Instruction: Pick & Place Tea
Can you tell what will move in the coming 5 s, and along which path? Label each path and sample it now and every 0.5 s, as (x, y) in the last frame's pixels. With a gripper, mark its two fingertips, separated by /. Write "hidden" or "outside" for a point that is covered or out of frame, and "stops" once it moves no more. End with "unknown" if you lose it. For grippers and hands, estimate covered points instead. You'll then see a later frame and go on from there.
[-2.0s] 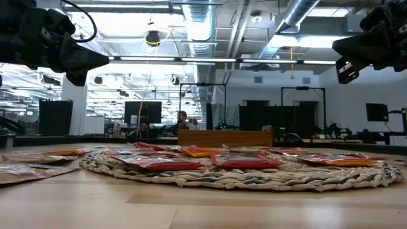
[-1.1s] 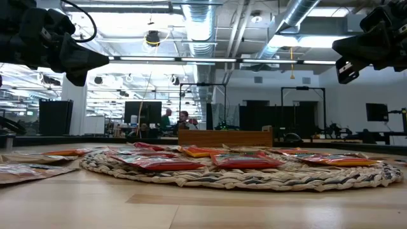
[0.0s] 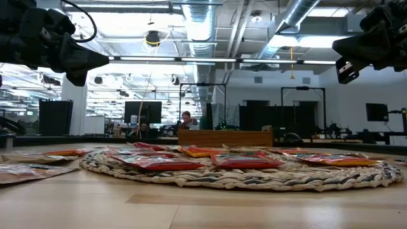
robot's right gripper: (333, 48)/(333, 48) (333, 48)/(333, 48) (331, 47)/(331, 47) outside (287, 33)/(287, 33) (346, 86)/(346, 86) (355, 97)/(348, 100) (352, 123)/(342, 124) (357, 139)/(344, 139) (361, 153)/(350, 151) (353, 160)/(342, 159)

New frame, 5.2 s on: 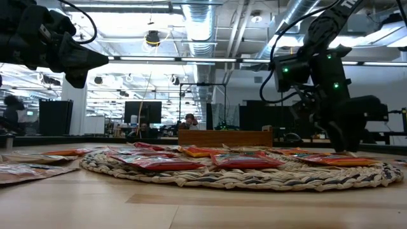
brown tea packet: (341, 155) (335, 153) (343, 153) (317, 120) (279, 64) (269, 62) (254, 85) (249, 109) (251, 119) stops
robot's right gripper: (351, 160)/(341, 158) (346, 160)/(343, 159) (350, 154)/(349, 154) (317, 113)/(317, 113) (284, 59)/(284, 59) (275, 59)/(275, 59) (256, 83)/(256, 83) (253, 105)/(253, 105) (254, 108)/(254, 108) (257, 114)/(257, 114) (256, 114)/(256, 114)

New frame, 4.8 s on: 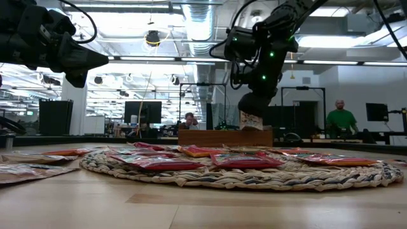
robot's right gripper: (256, 113)/(256, 113) (257, 115)/(257, 115) (257, 118)/(259, 115) (257, 108)/(258, 104) (250, 93)/(248, 93) (246, 128)/(244, 126) (244, 137)/(239, 133) (245, 150)/(240, 145) (246, 149)/(245, 148) (245, 147)/(244, 146) (244, 144)/(240, 141)

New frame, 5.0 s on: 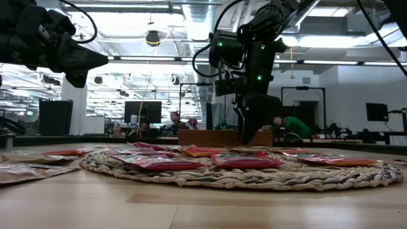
brown tea packet: (256, 148) (256, 148) (255, 147) (253, 146) (251, 142) (247, 119) (244, 96) (246, 80) (256, 73) (255, 88) (253, 103)
robot's right gripper: (244, 144)/(240, 141) (243, 143)/(240, 142) (241, 142)/(238, 142) (242, 155)/(240, 153) (244, 155)/(243, 154) (234, 145)/(234, 144) (231, 113)/(231, 113) (248, 56)/(248, 56) (256, 68)/(256, 68) (255, 95)/(255, 95) (248, 112)/(248, 112)

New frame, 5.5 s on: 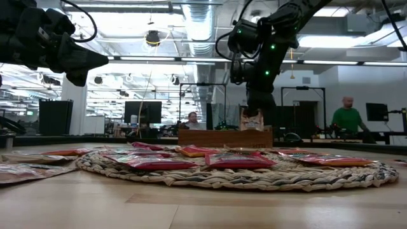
brown tea packet: (252, 119) (253, 125) (254, 130) (254, 130) hidden hidden hidden hidden hidden hidden hidden
robot's right gripper: (248, 113)/(248, 113) (250, 117)/(250, 117) (250, 123)/(250, 123) (251, 125)/(251, 122) (252, 120)/(251, 115) (249, 74)/(248, 72) (256, 67)/(253, 68) (245, 115)/(242, 117) (242, 134)/(239, 135) (239, 136)/(236, 136) (239, 136)/(236, 136)

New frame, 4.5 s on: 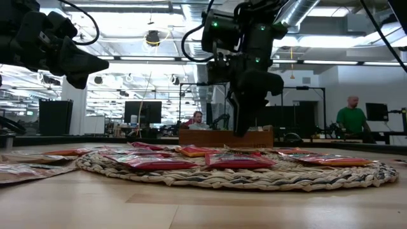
brown tea packet: (245, 150) (244, 149) (244, 148) (244, 146) (245, 147) (246, 147) (246, 144) (243, 127) (239, 110) (238, 80) (241, 41)
robot's right gripper: (239, 136)/(236, 136) (239, 136)/(236, 136) (239, 136)/(236, 136) (244, 155)/(242, 154) (237, 142)/(235, 141) (241, 146)/(238, 145) (247, 153)/(244, 152) (246, 153)/(246, 153) (242, 135)/(242, 135) (235, 79)/(235, 79) (242, 40)/(242, 40)

